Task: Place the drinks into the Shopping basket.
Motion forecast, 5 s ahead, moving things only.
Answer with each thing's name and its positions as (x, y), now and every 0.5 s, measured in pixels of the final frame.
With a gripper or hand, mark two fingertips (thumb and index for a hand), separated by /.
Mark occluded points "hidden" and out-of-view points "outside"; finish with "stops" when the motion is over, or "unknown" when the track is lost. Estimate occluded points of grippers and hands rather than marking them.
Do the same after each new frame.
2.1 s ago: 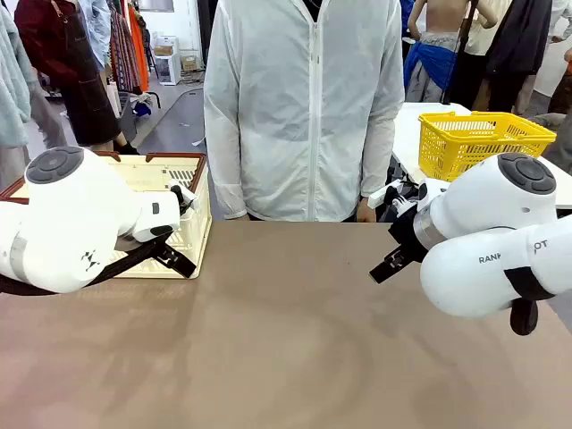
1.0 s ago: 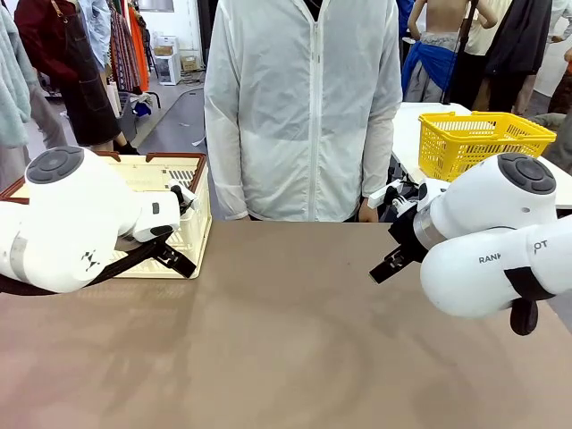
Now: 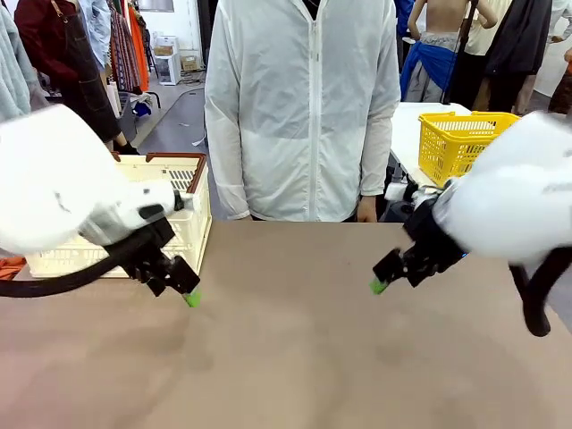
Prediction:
blue Pocari Sweat can: hidden hidden hidden hidden (499, 128) (472, 163) (447, 275) (435, 334) (439, 335) stops
hand on the left: (254, 233)/(248, 243) (254, 233)/(248, 243) outside outside (257, 233)/(250, 243) (262, 226)/(256, 235) (272, 219)/(267, 226) (277, 216)/(272, 221) stops
hand on the right: (358, 221)/(364, 230) (388, 184)/(397, 189) (466, 121)/(478, 120) (457, 128)/(468, 129) (489, 114)/(510, 110) (479, 137)/(505, 157) (426, 281)/(461, 300) (400, 341)/(442, 364) (397, 335)/(447, 370) (397, 333)/(450, 369) (396, 331)/(450, 365)
robot's left gripper: (193, 302)/(162, 289) (74, 209)/(66, 230) outside outside outside stops
robot's right gripper: (412, 283)/(376, 290) (517, 202)/(498, 169) outside outside outside outside outside outside outside outside outside

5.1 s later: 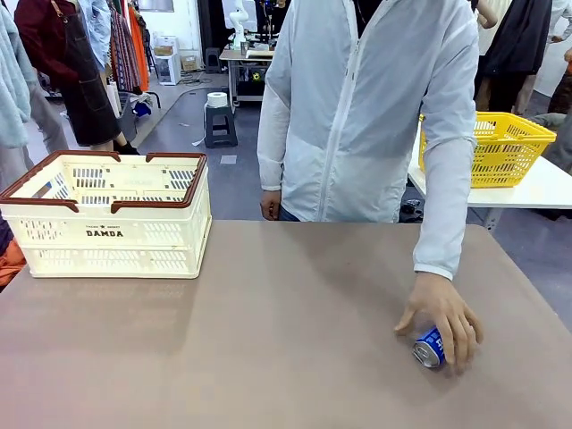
green Chilsung soda can: hidden hidden hidden hidden hidden hidden (489, 107) (412, 132) (328, 138) (305, 130) (309, 149)
hand on the left: (275, 216)/(271, 222) (262, 222)/(256, 230) (242, 230)/(235, 240) (239, 231)/(232, 241) (237, 233)/(231, 242) outside (266, 220)/(261, 231) (301, 183)/(300, 194) (314, 134)/(324, 146) (298, 115)/(312, 128) (306, 129)/(312, 151)
hand on the right: (396, 331)/(450, 364) (369, 210)/(375, 218) (357, 227)/(363, 237) (352, 217)/(358, 227) (414, 153)/(426, 155) (468, 137)/(483, 136) (485, 112)/(503, 97) (406, 122)/(426, 120) (327, 114)/(336, 129) (312, 119)/(303, 149) (317, 144)/(304, 173)
robot's right gripper: outside outside outside (522, 296)/(482, 277) (484, 312)/(443, 302) (483, 308)/(446, 305) (470, 297)/(468, 322) (450, 304)/(485, 338) (449, 309)/(489, 342) (437, 302)/(474, 333) (430, 322)/(467, 353)

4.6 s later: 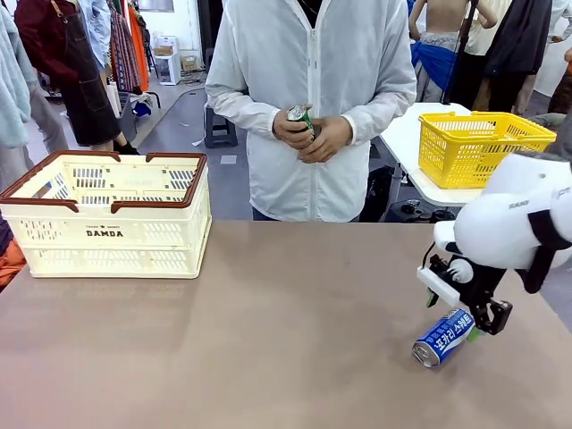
blue Pocari Sweat can: (443, 338) (443, 338) (449, 330) (454, 322) (475, 298) (469, 278) (382, 267) (396, 267) (467, 272) (380, 283) (292, 294)
green Chilsung soda can: (303, 128) (310, 154) (266, 228) (222, 303) (204, 335) stops
hand on the left: (294, 113)/(307, 126) (309, 133)/(314, 157) (272, 211)/(263, 230) (235, 288)/(213, 303) (221, 324)/(195, 335) (223, 325)/(191, 341) (224, 299)/(185, 315) (256, 181)/(235, 188) (240, 217)/(232, 227) (237, 224)/(230, 234) (234, 231)/(228, 240)
hand on the right: (312, 122)/(299, 154) (318, 149)/(306, 178) (333, 181)/(328, 201) (349, 212)/(351, 225) (353, 225)/(358, 235) (351, 223)/(357, 232) (349, 221)/(355, 229) (334, 227)/(341, 237) (333, 227)/(340, 237) outside outside
robot's right gripper: (434, 304)/(470, 336) (431, 323)/(468, 353) (440, 336)/(462, 354) (445, 340)/(464, 356) (471, 303)/(479, 317) (474, 304)/(479, 317) (388, 289)/(376, 292) (387, 287)/(369, 285) (458, 295)/(437, 290) (322, 308)/(301, 306) (299, 310)/(279, 310)

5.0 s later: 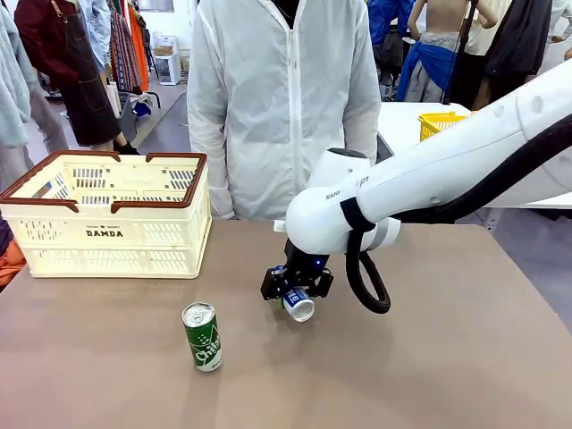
blue Pocari Sweat can: (292, 294) (289, 300) (283, 304) stops
hand on the left: (234, 231)/(228, 240) outside (270, 233)/(264, 243) (268, 232)/(262, 242) (267, 231)/(261, 241) (268, 231)/(261, 241) (268, 231)/(262, 241) (268, 231)/(262, 241) outside outside outside
hand on the right: outside outside outside outside outside (366, 230)/(372, 239) (363, 228)/(369, 238) (363, 228)/(368, 238) (400, 200)/(408, 206) (437, 171)/(447, 175) (474, 143)/(487, 144)
robot's left gripper: outside outside outside outside outside outside outside outside outside outside (217, 215)/(170, 248)
robot's right gripper: (299, 310)/(279, 310) (293, 309)/(274, 311) (305, 304)/(271, 306) (308, 301)/(270, 304) (305, 288)/(266, 291) (336, 256)/(301, 250) (537, 248)/(556, 211) outside outside stops

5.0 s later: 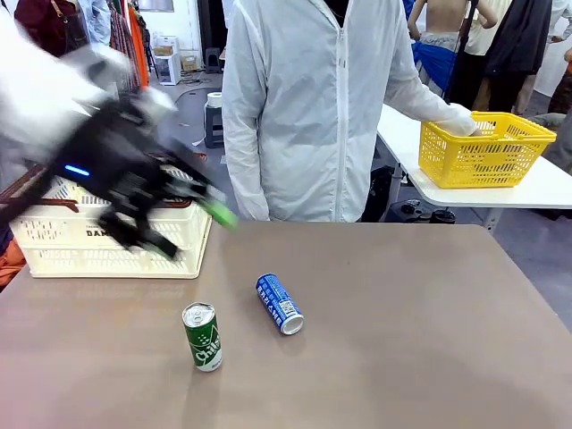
blue Pocari Sweat can: (280, 304) (280, 304) (280, 304) (280, 304) (280, 304) (280, 304) (280, 304) (280, 304) (280, 304) (280, 299) (282, 276)
green soda can: hidden (496, 120) (515, 79) (492, 156) (469, 234) (461, 266) (463, 266) stops
hand on the right: (474, 143)/(487, 144) (490, 123)/(502, 111) (508, 74)/(521, 93) (477, 154)/(502, 172) (447, 233)/(484, 250) (435, 264)/(478, 280) (435, 264)/(481, 278) (436, 263)/(484, 277) (436, 263)/(487, 276) (429, 259)/(478, 272) (392, 243)/(419, 254)
robot's left gripper: (217, 215)/(170, 248) (293, 273)/(239, 289) (309, 256)/(255, 273) (302, 254)/(256, 257) (301, 255)/(257, 257) (295, 268)/(254, 272) (297, 278)/(256, 284) (298, 284)/(261, 297) (297, 296)/(259, 308) (290, 299)/(260, 308) (287, 302)/(265, 308)

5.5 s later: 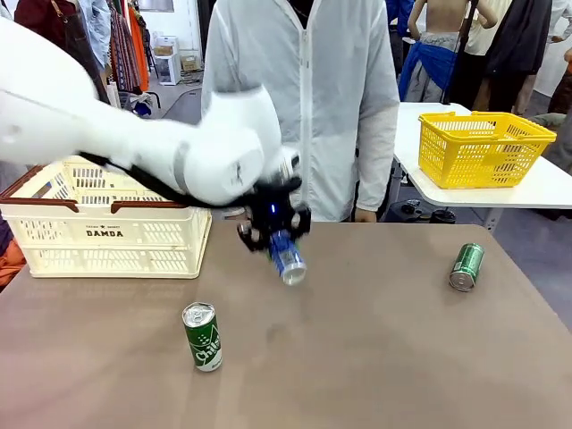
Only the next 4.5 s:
blue Pocari Sweat can: (284, 253) (248, 227) (139, 230) (134, 235) (134, 184) (131, 129) (132, 138) (128, 167) (131, 196) (134, 206)
hand on the left: (247, 228)/(240, 238) outside outside (241, 233)/(235, 243) (274, 232)/(267, 242) (289, 230)/(282, 240) (270, 231)/(264, 241) outside outside outside
hand on the right: (355, 226)/(360, 236) (336, 229)/(341, 239) outside (344, 232)/(349, 241) (374, 232)/(379, 242) outside outside (359, 232)/(365, 242) (357, 231)/(362, 240) (357, 227)/(362, 237)
robot's left gripper: (295, 256)/(271, 264) (281, 226)/(250, 228) (167, 233)/(144, 227) (164, 237)/(140, 233) (161, 190)/(138, 187) (156, 132)/(135, 128) (157, 140)/(136, 137) (148, 169)/(128, 166) (149, 196)/(129, 195) (150, 208)/(130, 207)

